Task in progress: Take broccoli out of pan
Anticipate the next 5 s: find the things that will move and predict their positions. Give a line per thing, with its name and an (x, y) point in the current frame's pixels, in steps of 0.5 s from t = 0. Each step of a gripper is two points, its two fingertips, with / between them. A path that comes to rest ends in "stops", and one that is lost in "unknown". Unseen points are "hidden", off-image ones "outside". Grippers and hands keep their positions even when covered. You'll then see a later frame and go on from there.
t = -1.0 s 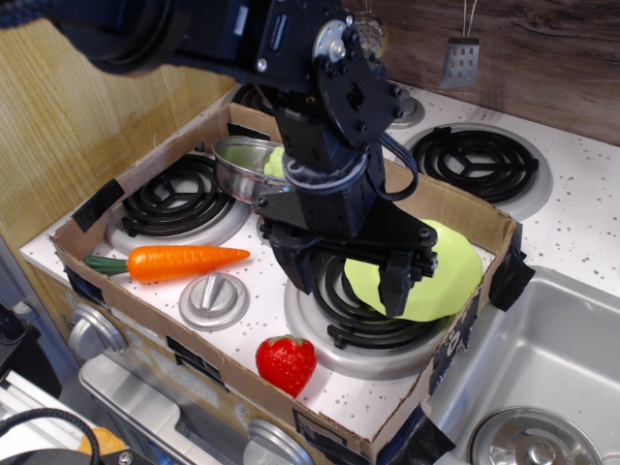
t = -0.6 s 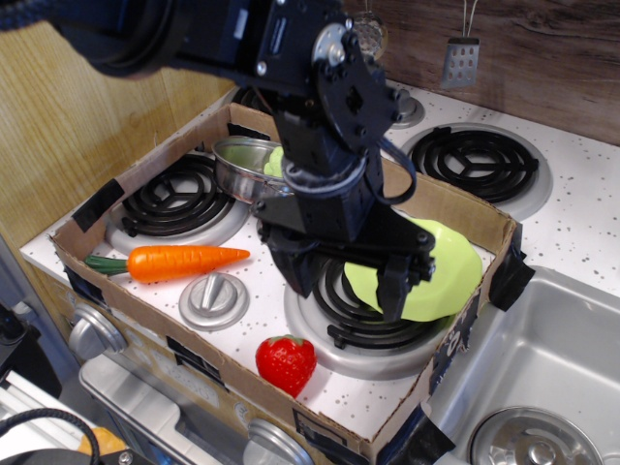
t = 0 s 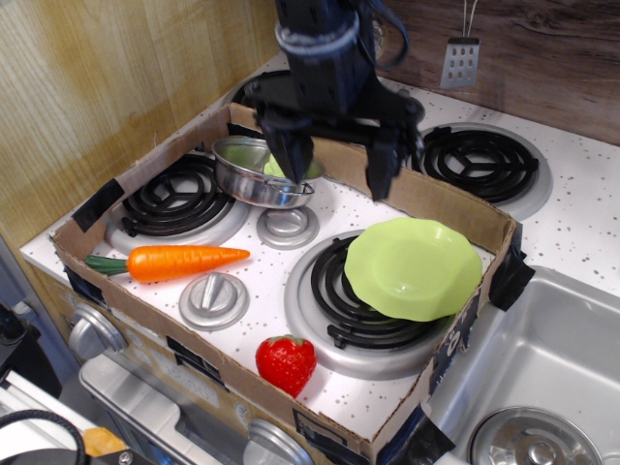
green toy broccoli: (284, 165) (284, 165) (284, 165) (284, 165) (284, 165) (284, 165) (282, 165) (266, 147) (280, 139) (334, 148) (382, 167)
black robot gripper: (296, 180)/(379, 199) (270, 144)/(337, 163) (259, 137)/(316, 158) (244, 148)/(297, 167) (246, 158)/(297, 172) (253, 168)/(300, 177) (260, 166)/(297, 176) (248, 143)/(283, 154) (263, 137)/(303, 149) (315, 144)/(357, 156) (363, 164)/(403, 174)

